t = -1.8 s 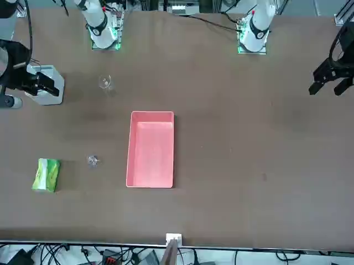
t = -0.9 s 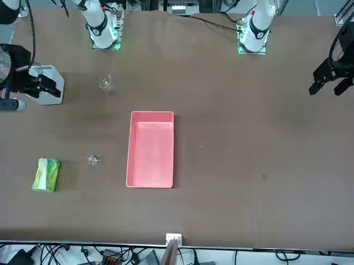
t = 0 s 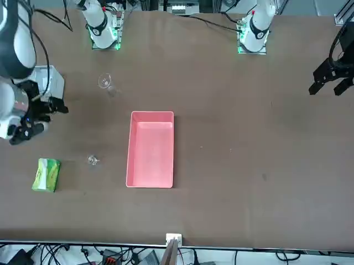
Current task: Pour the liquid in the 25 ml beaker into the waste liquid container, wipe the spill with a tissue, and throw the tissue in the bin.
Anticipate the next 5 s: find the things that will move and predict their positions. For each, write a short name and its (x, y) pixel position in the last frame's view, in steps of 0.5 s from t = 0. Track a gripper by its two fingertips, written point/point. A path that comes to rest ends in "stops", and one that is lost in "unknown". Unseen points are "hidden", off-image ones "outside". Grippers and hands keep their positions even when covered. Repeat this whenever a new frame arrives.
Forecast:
left gripper: (68, 111)/(49, 120) (70, 124)/(55, 139) (73, 131)/(61, 149) (77, 133)/(69, 151) (81, 135)/(76, 154) (84, 141)/(79, 160) (88, 146)/(83, 164) (90, 147)/(86, 165) (93, 147)/(89, 165) (94, 147)/(91, 165) (95, 147)/(92, 165)

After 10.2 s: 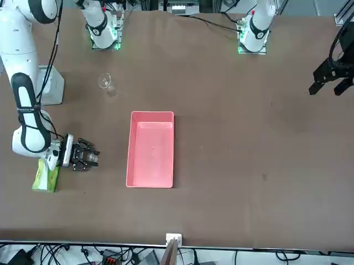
small glass beaker: (93, 158) (93, 161) (93, 165) (97, 164) (104, 161) (110, 156) (116, 150) (120, 145) stops
left gripper: (100, 153)/(98, 165) (100, 156)/(98, 168) (100, 159)/(98, 172) (104, 158)/(102, 171) (110, 155)/(108, 169) (116, 149)/(114, 163) (120, 143)/(119, 157) (123, 139)/(122, 153) stops

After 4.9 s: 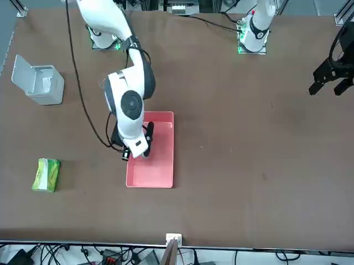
small glass beaker: (122, 146) (123, 147) (122, 150) (121, 152) (122, 156) (127, 159) (131, 162) (133, 163) stops
left gripper: (123, 140)/(121, 153) (124, 141)/(122, 154) (122, 143)/(122, 156) (120, 145)/(123, 159) (121, 149)/(124, 163) (126, 153)/(128, 168) (130, 156)/(131, 171) (131, 159)/(133, 173) stops

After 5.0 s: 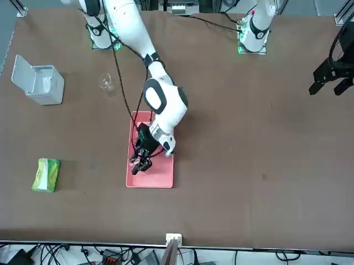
small glass beaker: (134, 165) (125, 164) (111, 166) (104, 163) (97, 161) (92, 158) (91, 157) (91, 157) (93, 158) stops
left gripper: (131, 160)/(134, 173) (124, 157)/(126, 173) (111, 158)/(114, 174) (107, 156)/(105, 171) (102, 155)/(99, 169) (98, 152)/(95, 165) stops

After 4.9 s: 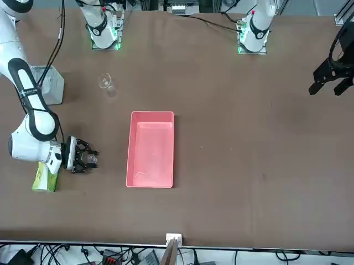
left gripper: (98, 153)/(97, 166) (97, 152)/(94, 168) (96, 151)/(92, 171) (82, 152)/(76, 172) (69, 153)/(61, 173) (63, 154)/(53, 172) (62, 156)/(47, 169) (61, 164)/(43, 168) (59, 168)/(39, 170) (57, 170)/(37, 172) (55, 172)/(36, 173)

